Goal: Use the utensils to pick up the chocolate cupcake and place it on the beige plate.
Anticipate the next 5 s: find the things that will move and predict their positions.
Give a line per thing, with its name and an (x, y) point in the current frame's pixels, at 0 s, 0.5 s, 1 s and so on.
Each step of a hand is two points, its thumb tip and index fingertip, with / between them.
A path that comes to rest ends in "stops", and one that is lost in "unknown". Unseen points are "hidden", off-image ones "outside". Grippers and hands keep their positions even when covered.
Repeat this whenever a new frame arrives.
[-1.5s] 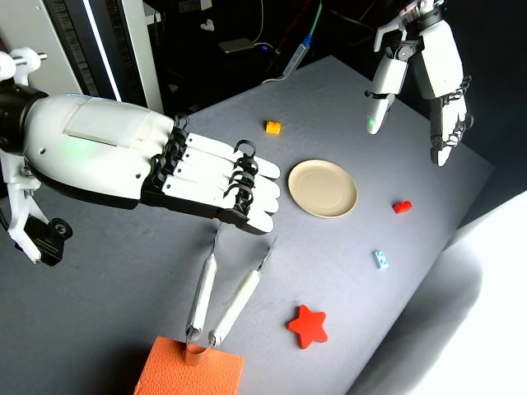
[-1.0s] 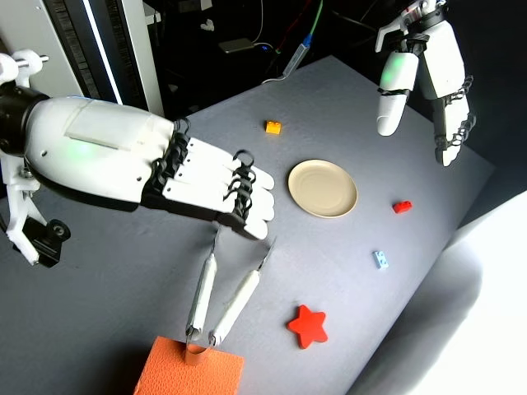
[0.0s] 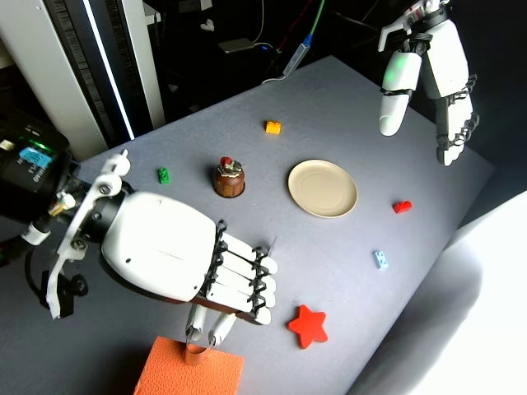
left robot hand: (196, 250)/(276, 267) (198, 257)/(277, 274) (200, 263)/(279, 280) (202, 271)/(281, 287) (204, 278)/(283, 295) (205, 277)/(279, 294) (206, 276)/(268, 291) (208, 274)/(260, 286) (210, 273)/(257, 283) (208, 274)/(253, 284) (205, 276)/(249, 286)
right robot hand: (387, 133)/(442, 162) (382, 133)/(441, 162) (378, 132)/(439, 162) (374, 132)/(437, 161) (372, 132)/(432, 162) (367, 131)/(427, 161) (365, 130)/(424, 161) (363, 130)/(421, 161) stops

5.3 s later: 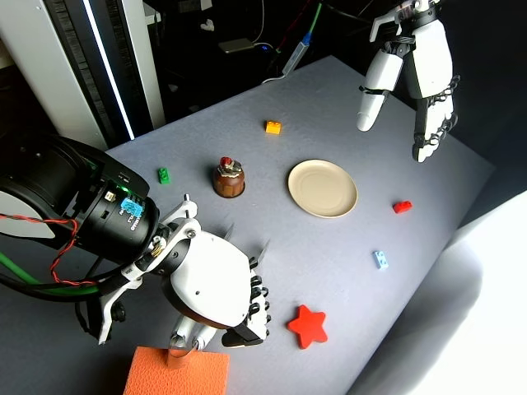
white-handled metal tongs: (216, 297) (216, 290) (216, 283) (218, 263) (219, 241) (219, 220) (218, 209) (221, 208) (224, 215) stops
left robot hand: (203, 277)/(246, 287) (203, 271)/(246, 281) (203, 265)/(246, 274) (203, 246)/(246, 255) (204, 225)/(246, 232) (204, 207)/(245, 212) (203, 198)/(243, 202) (206, 198)/(245, 202) (208, 205)/(248, 208) (207, 207)/(246, 210) (207, 205)/(241, 210)
right robot hand: (363, 129)/(417, 159) (358, 130)/(411, 159) (353, 131)/(404, 160) (351, 130)/(401, 160) (349, 130)/(398, 161) (349, 129)/(400, 162) (351, 127)/(404, 162) stops

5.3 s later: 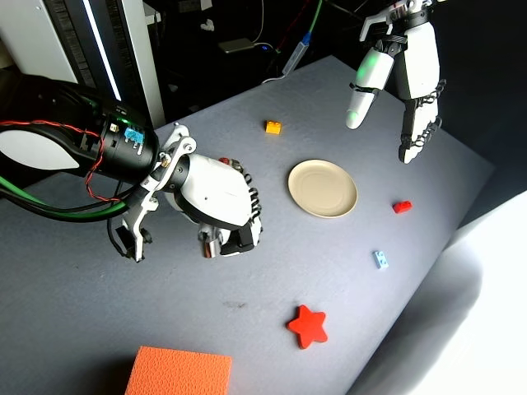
white-handled metal tongs: (220, 212) (253, 211) (289, 213) (311, 213) (317, 216) stops
chocolate cupcake: (228, 179) (260, 174) (296, 175) (316, 177) (321, 180) stops
left robot hand: (207, 204)/(237, 210) (240, 204)/(271, 210) (277, 207)/(307, 212) (299, 207)/(329, 212) (305, 211)/(335, 215) (304, 212)/(333, 216) (303, 212)/(333, 216) (303, 212)/(334, 216) (303, 212)/(336, 216) stops

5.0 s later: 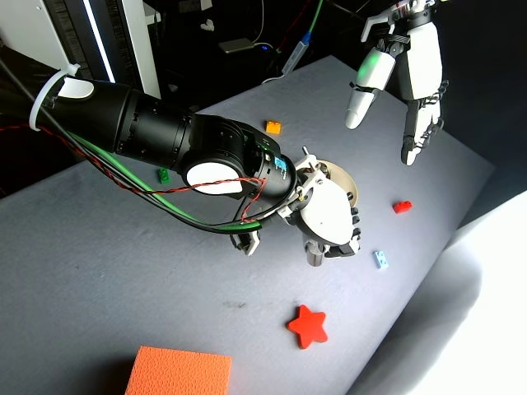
white-handled metal tongs: (317, 220) (317, 220) (317, 220) (319, 219) (322, 215) (324, 207) (313, 195) (268, 210) (232, 223) (217, 230) (220, 232)
left robot hand: (302, 212)/(338, 216) (302, 212)/(340, 216) (302, 213)/(341, 216) (303, 212)/(344, 214) (306, 209)/(348, 211) (308, 200)/(352, 203) (295, 187)/(341, 191) (252, 198)/(297, 208) (218, 209)/(258, 220) (203, 216)/(241, 227) (196, 216)/(268, 239)

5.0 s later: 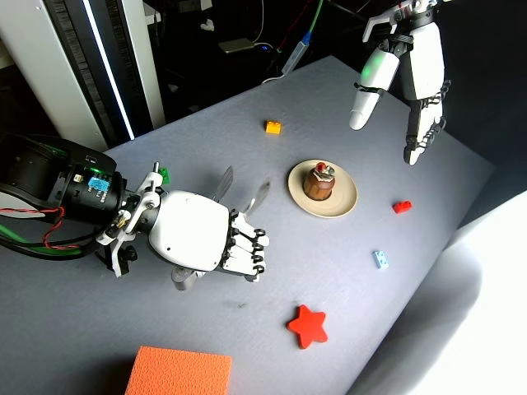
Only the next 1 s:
white-handled metal tongs: (220, 232) (229, 242) (231, 244)
left robot hand: (196, 216)/(268, 239) (195, 188)/(268, 235) (184, 170)/(271, 209)

